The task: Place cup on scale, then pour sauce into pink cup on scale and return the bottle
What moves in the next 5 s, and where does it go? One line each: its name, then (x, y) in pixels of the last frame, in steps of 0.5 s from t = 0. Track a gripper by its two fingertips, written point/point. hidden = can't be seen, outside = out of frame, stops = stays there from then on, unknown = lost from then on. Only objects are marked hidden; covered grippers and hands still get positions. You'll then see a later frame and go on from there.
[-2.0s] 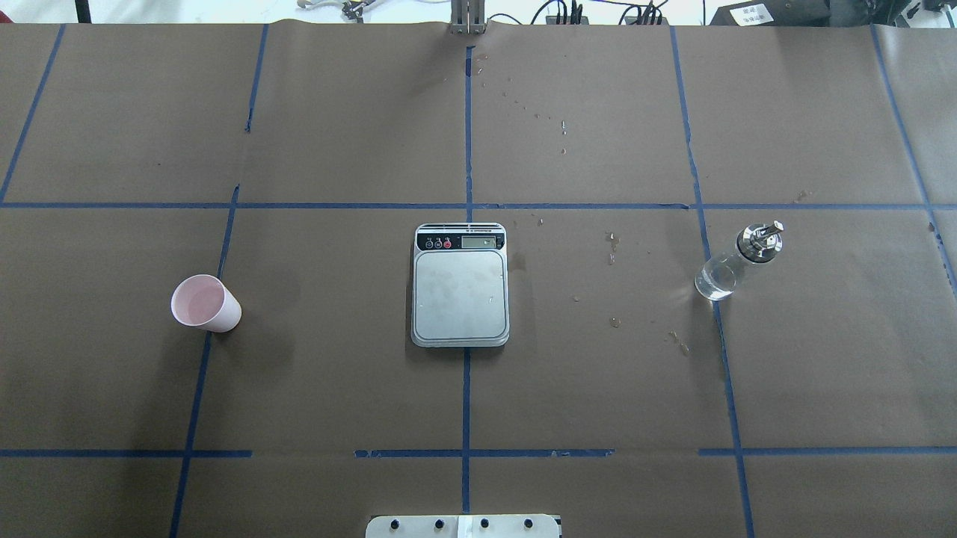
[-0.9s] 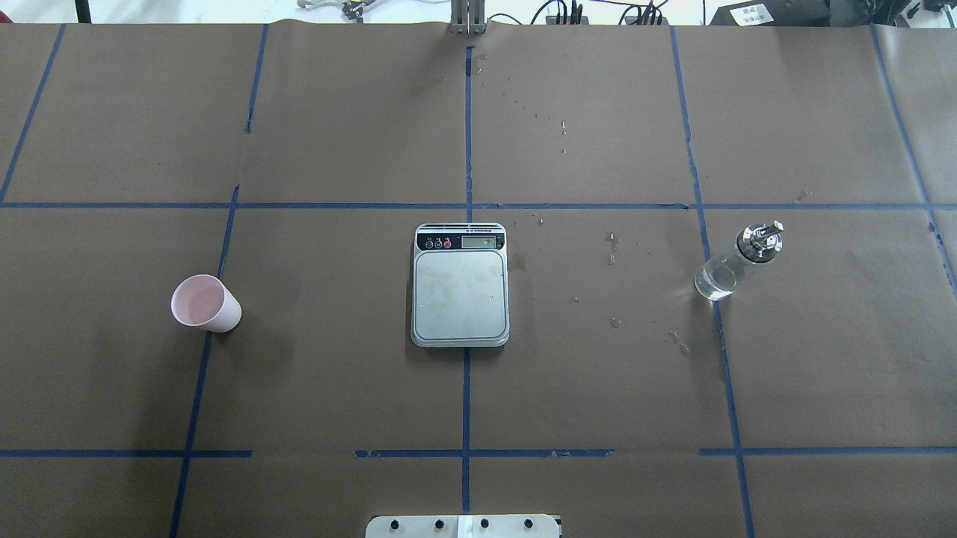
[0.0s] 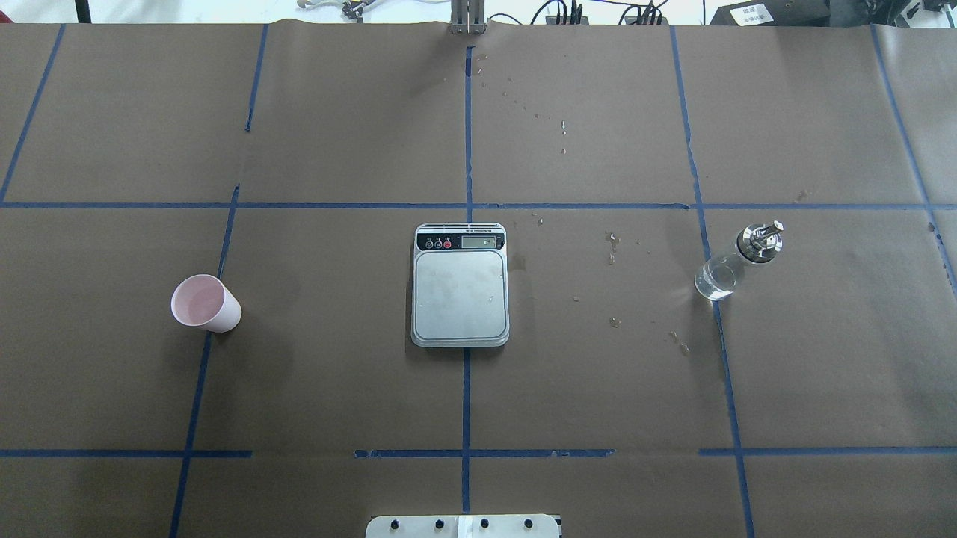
pink plastic cup: (206, 303) (206, 303) (206, 303) (206, 303) (206, 303) (233, 297) (270, 288) (395, 264) (452, 266) (461, 267) (460, 266)
left gripper: outside (80, 167)/(80, 158) (157, 238)/(157, 230) (173, 270)/(173, 263) (189, 302)/(189, 295) (222, 301)/(222, 294) (263, 286)/(263, 280) (401, 252)/(404, 246) (458, 254)/(461, 248) (468, 255)/(471, 249) (467, 252)/(474, 239)

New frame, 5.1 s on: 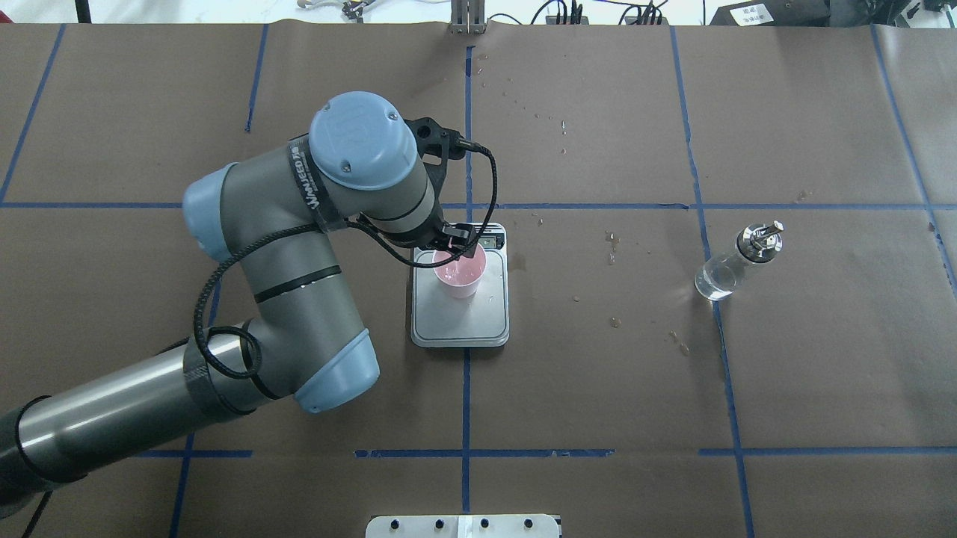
left gripper: (467, 251)/(474, 236) (284, 180)/(293, 165) outside outside outside outside outside outside outside outside outside
right gripper: outside outside outside outside (745, 307)/(749, 298) (721, 311)/(739, 306) (705, 311)/(734, 307) (708, 301)/(745, 296) (715, 283)/(758, 280) (711, 273)/(758, 271) (704, 267)/(753, 263)

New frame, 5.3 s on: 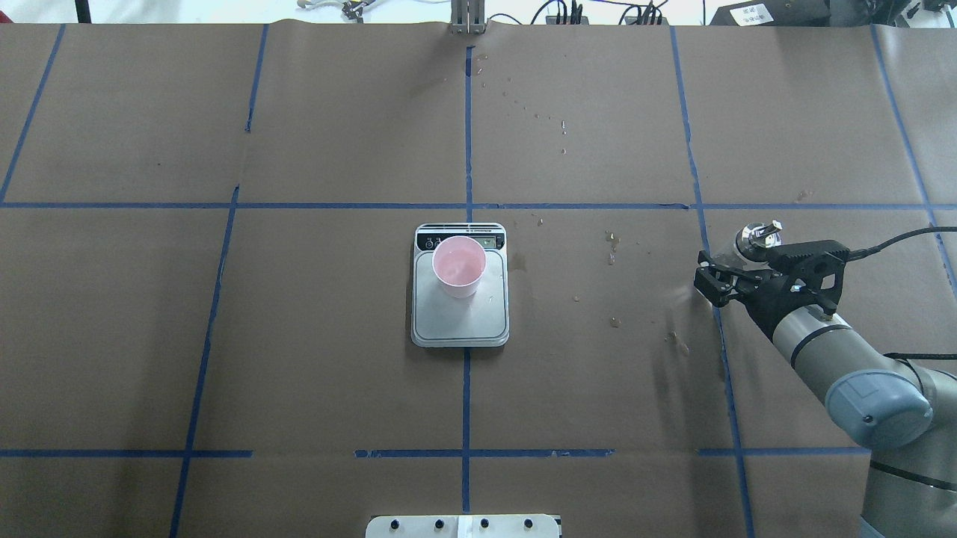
clear glass bottle with metal spout: (737, 263) (740, 260) (745, 255) (750, 225) (725, 204) (696, 183) (631, 203) (590, 208) (574, 201) (570, 190) (570, 180)
right gripper: (700, 263)/(751, 259) (713, 259)/(752, 259) (719, 252)/(757, 252) (721, 225)/(762, 222) (695, 209)/(737, 199) (665, 196)/(706, 176) (610, 215)/(641, 183) (579, 225)/(597, 184) (567, 218)/(575, 177) (559, 208)/(565, 167) (552, 202)/(558, 160)

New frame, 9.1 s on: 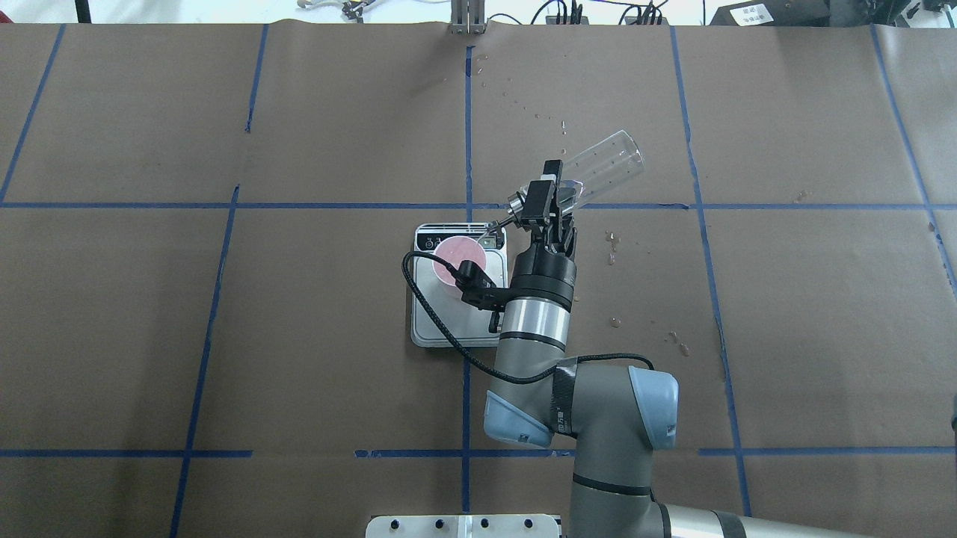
clear glass bottle with metal spout: (576, 179) (567, 182) (559, 185) (573, 194) (595, 204) (612, 214) (668, 249) (698, 259) (706, 265) (711, 269) (714, 271)
right gripper: (552, 205)/(553, 163) (550, 203)/(553, 162) (548, 202)/(552, 162) (571, 211)/(576, 168) (586, 219)/(610, 181) (597, 225)/(630, 196) (642, 246)/(685, 245) (672, 255)/(714, 256) (682, 262)/(722, 263) (687, 264)/(728, 266) (683, 267)/(732, 267)

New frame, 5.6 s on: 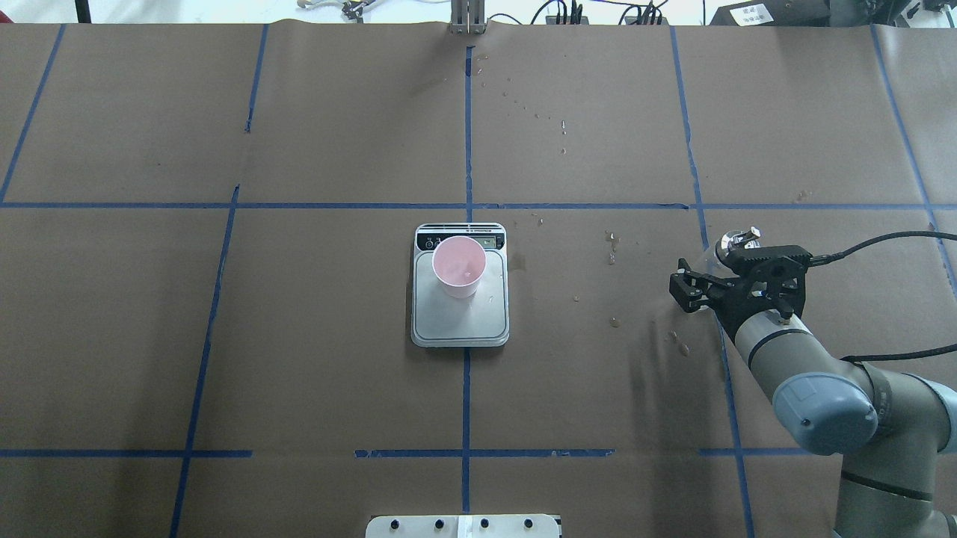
right gripper: (679, 271)/(734, 269) (687, 297)/(733, 297) (696, 319)/(737, 320) (726, 339)/(754, 340) (788, 318)/(798, 308) (858, 295)/(850, 276) (933, 272)/(920, 257) outside outside outside outside

